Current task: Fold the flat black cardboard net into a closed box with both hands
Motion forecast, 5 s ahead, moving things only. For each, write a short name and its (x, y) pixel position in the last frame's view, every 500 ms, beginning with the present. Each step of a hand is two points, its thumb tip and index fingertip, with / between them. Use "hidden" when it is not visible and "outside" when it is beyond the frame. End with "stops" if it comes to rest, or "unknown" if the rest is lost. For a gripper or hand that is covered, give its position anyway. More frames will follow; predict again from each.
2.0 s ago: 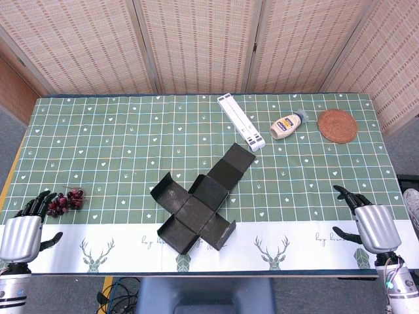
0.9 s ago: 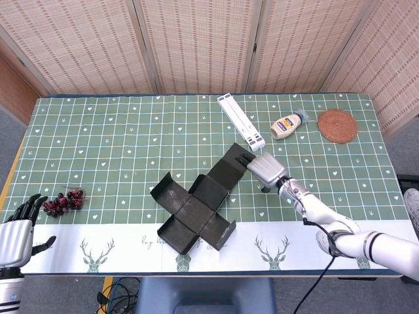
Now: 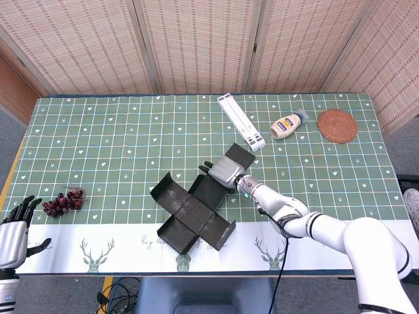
black cardboard box net: (200, 201) (194, 209) (198, 217) (198, 217) (198, 216) (201, 210) (208, 196) (209, 193) stops
left robot hand: (50, 239)/(41, 200) (48, 241)/(39, 201) (54, 239)/(47, 200) (56, 241)/(49, 201) (57, 240)/(50, 200) (69, 230)/(65, 192) (103, 211)/(111, 178) (127, 208)/(139, 172) (140, 210)/(153, 174) (156, 210)/(168, 173) (168, 214)/(180, 174)
right robot hand: (230, 192)/(199, 167) (226, 202)/(196, 179) (240, 209)/(209, 183) (245, 209)/(216, 182) (238, 211)/(211, 184) (240, 206)/(217, 179) (245, 197)/(226, 168) (245, 197)/(225, 166) (243, 197)/(223, 166) (241, 196)/(221, 166) (238, 196)/(217, 167)

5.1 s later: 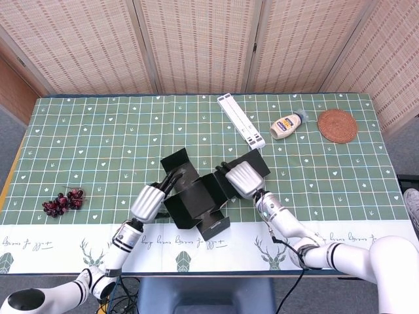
black cardboard box net: (211, 192) (208, 196) (209, 202) (209, 203) (209, 204) (207, 206) (204, 207) (203, 208) (202, 211) (201, 208) (198, 202)
left robot hand: (170, 215)/(182, 175) (183, 220)/(191, 179) (186, 222)/(192, 180) (186, 227)/(193, 184) (188, 231)/(196, 188) (189, 237)/(196, 193) (190, 240)/(193, 199) (190, 239)/(191, 201) (191, 239)/(188, 205) (190, 236)/(186, 203) (187, 232)/(183, 198)
right robot hand: (237, 196)/(217, 167) (230, 198)/(208, 173) (228, 202)/(204, 182) (227, 205)/(202, 186) (226, 208)/(199, 188) (224, 209)/(196, 191) (222, 211)/(193, 192) (221, 210)/(189, 190) (219, 209)/(183, 185) stops

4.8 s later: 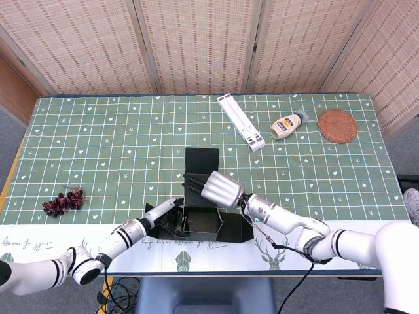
black cardboard box net: (200, 206) (194, 197) (185, 186) (179, 174) (178, 171) (178, 175) (184, 185) (188, 195) (189, 200) (192, 197) (193, 196)
left robot hand: (189, 234)/(185, 201) (184, 228)/(179, 194) (174, 217)/(168, 184) (167, 205)/(160, 172) (167, 204)/(162, 171) (169, 210)/(166, 175) (173, 219)/(173, 183) (176, 226)/(179, 189) (178, 228)/(182, 192) stops
right robot hand: (218, 209)/(182, 184) (219, 207)/(184, 182) (244, 186)/(219, 158) (260, 194)/(245, 156) (236, 194)/(220, 156) (214, 195)/(197, 164) (208, 205)/(185, 181) (205, 215)/(178, 197) (206, 220)/(183, 208) (207, 222)/(188, 213) (209, 225)/(191, 217)

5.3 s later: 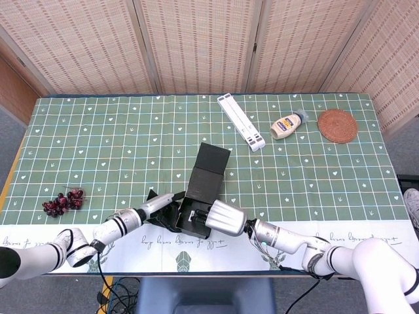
black cardboard box net: (194, 196) (196, 197) (197, 198) (199, 199) (201, 201) (201, 197) (200, 192) (199, 192) (195, 193) (185, 191) (186, 191)
left robot hand: (181, 231)/(186, 194) (182, 231)/(187, 195) (184, 231)/(189, 196) (185, 231)/(192, 197) (186, 232)/(194, 199) (185, 229)/(194, 196) (183, 224)/(192, 190) (177, 223)/(186, 178) (166, 221)/(173, 173) (160, 224)/(166, 175) (160, 226)/(166, 176)
right robot hand: (209, 227)/(192, 218) (211, 227)/(195, 220) (211, 228)/(198, 223) (213, 231)/(201, 227) (215, 233)/(203, 229) (217, 229)/(203, 221) (219, 220)/(204, 207) (241, 218)/(218, 198) (239, 211)/(219, 191) (226, 206)/(207, 180) (229, 223)/(216, 182)

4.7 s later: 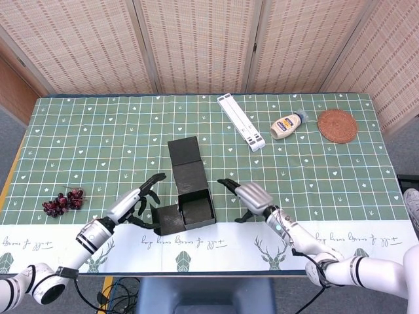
black cardboard box net: (186, 191) (186, 192) (184, 192) (180, 186) (193, 165) (212, 151) (204, 160) (197, 167) (192, 171) (190, 176) (190, 180)
left robot hand: (160, 226)/(166, 176) (161, 227)/(167, 177) (158, 225)/(162, 175) (149, 217)/(148, 166) (138, 202)/(133, 154) (139, 194)/(134, 150) (152, 193)/(154, 148) (164, 194)/(167, 151) (171, 197)/(175, 167) (174, 204)/(183, 185) (175, 215)/(187, 191)
right robot hand: (235, 220)/(218, 181) (223, 225)/(213, 183) (210, 226)/(207, 185) (203, 219)/(204, 182) (211, 203)/(222, 168) (224, 193)/(239, 161) (217, 201)/(232, 168) (208, 208)/(220, 174) (200, 213)/(209, 178) (199, 215)/(206, 181) (201, 218)/(206, 185)

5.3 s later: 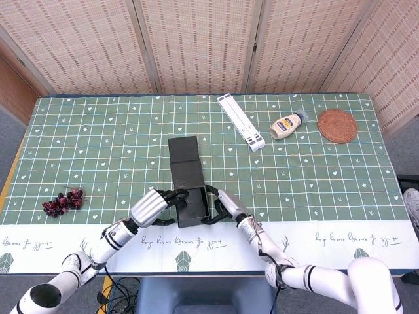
black cardboard box net: (189, 183) (188, 184) (187, 187) (186, 189) (185, 190) (184, 190) (184, 190) (184, 191) (187, 189) (192, 184) (193, 177)
left robot hand: (175, 221)/(188, 194) (176, 225)/(187, 201) (177, 227)/(187, 208) (178, 228)/(189, 214) (180, 230)/(191, 217) (180, 231)/(192, 218) (180, 231)/(192, 219) (180, 230)/(192, 219) (179, 227)/(191, 213) (177, 222)/(192, 206) (174, 219)/(189, 196)
right robot hand: (202, 221)/(206, 187) (203, 223)/(205, 189) (203, 226)/(204, 191) (202, 228)/(203, 192) (203, 229)/(203, 193) (203, 229)/(203, 194) (203, 230)/(202, 194) (203, 229)/(203, 194) (203, 228)/(204, 193) (206, 224)/(209, 189) (205, 218)/(210, 183)

